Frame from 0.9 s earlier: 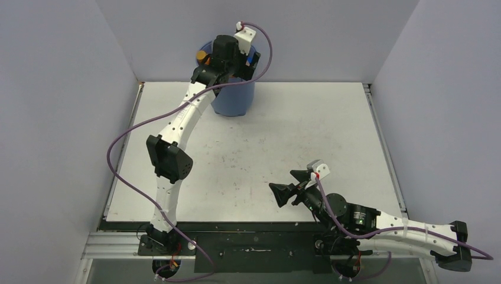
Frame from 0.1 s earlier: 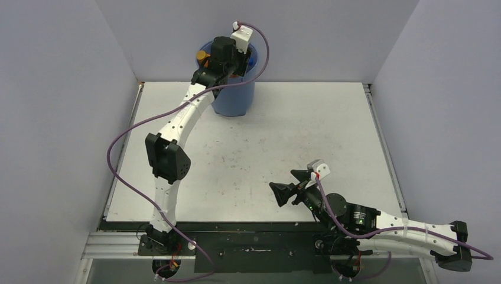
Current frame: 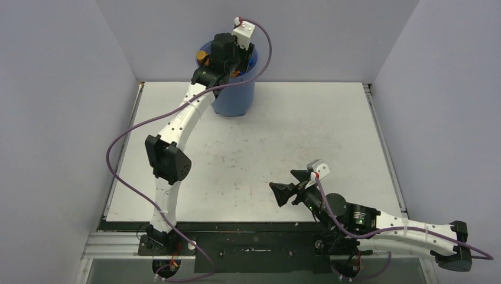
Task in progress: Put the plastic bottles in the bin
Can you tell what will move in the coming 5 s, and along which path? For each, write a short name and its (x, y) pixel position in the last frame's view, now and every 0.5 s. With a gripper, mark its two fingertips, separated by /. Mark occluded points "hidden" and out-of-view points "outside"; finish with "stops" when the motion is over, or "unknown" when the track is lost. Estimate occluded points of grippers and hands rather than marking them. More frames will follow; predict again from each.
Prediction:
robot's left gripper: (236, 52)/(246, 57) (233, 42)/(244, 48) (237, 55)/(248, 61) (238, 50)/(259, 62) (229, 54)/(233, 55) (206, 85)/(224, 86) (166, 132)/(190, 123) (172, 150)/(197, 149) (161, 149)/(184, 144) (164, 148)/(187, 145) (168, 149)/(190, 149)
robot's right gripper: (270, 183)/(290, 171) (268, 184)/(289, 172) (268, 184)/(288, 172) (266, 185)/(287, 173) (267, 184)/(288, 172) (272, 181)/(292, 170) (286, 157)/(308, 162) (291, 136)/(314, 147) (319, 121)/(341, 131) (334, 151)/(355, 159) (336, 147)/(357, 155)

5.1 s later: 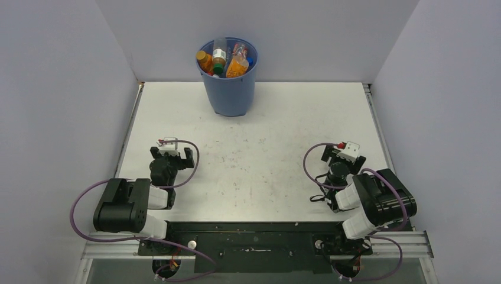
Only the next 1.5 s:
robot's right gripper: (335, 146)/(356, 154) (327, 152)/(349, 156) (323, 142)/(345, 143) (323, 142)/(344, 143)

